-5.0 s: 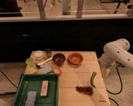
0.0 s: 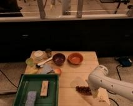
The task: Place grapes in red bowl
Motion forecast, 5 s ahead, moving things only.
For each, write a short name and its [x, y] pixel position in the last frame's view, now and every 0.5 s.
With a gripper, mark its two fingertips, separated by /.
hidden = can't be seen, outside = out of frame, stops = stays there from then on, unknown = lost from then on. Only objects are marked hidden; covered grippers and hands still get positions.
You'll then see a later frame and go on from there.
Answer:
bunch of dark grapes: [85, 90] [85, 88] [86, 86] [86, 84] [86, 82] [87, 81] [87, 79] [88, 77] [88, 75] [88, 73] [89, 71]
robot's right gripper: [94, 97]/[86, 82] [93, 98]/[85, 83] [92, 97]/[84, 82] [91, 97]/[84, 82] [91, 97]/[84, 83] [88, 93]/[86, 87] [89, 87]/[88, 86] [89, 83]/[89, 82] [90, 79]/[90, 78] [91, 74]/[90, 72] [91, 70]/[90, 69]

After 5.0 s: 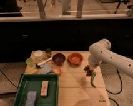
bunch of dark grapes: [89, 71] [88, 70] [88, 69] [88, 68] [87, 66] [87, 65] [86, 64] [86, 63] [86, 62] [85, 61] [85, 60]
robot's right gripper: [91, 70]/[90, 69] [91, 67]/[90, 65] [90, 64]/[90, 63] [89, 63]/[89, 62] [89, 61]/[88, 60] [88, 60]/[88, 59] [88, 59]/[87, 58] [88, 59]/[87, 58] [87, 59]/[86, 58] stops

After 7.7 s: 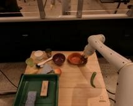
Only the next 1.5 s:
bunch of dark grapes: [84, 60] [84, 59] [83, 57] [82, 56]
robot's right gripper: [85, 58]/[84, 57] [84, 57]/[84, 56] [84, 55]/[84, 55] [82, 54]/[82, 53]

